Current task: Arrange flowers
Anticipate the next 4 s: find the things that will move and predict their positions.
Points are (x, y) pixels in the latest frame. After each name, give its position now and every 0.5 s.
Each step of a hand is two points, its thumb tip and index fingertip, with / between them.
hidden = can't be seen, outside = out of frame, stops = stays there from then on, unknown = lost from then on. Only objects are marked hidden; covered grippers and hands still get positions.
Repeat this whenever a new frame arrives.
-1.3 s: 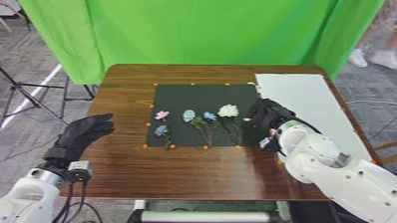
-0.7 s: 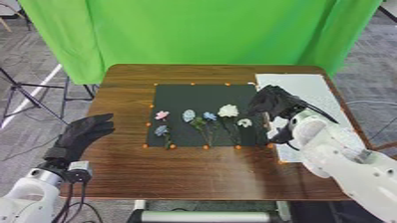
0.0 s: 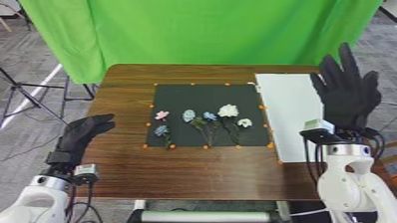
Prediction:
left robot hand: (92, 120)/(114, 116) (89, 121)/(111, 116) (93, 121)/(115, 120) (95, 120)/(116, 122) (81, 112)/(97, 121) (74, 100)/(82, 124) (86, 104)/(91, 127) (83, 104)/(87, 129) (82, 105)/(87, 129)
right robot hand: (374, 72)/(345, 44) (332, 90)/(298, 72) (325, 92)/(283, 85) (329, 94)/(286, 99) (327, 103)/(305, 122) (314, 106)/(295, 129) (306, 105)/(292, 129) (304, 103)/(290, 128) (301, 101)/(287, 126)

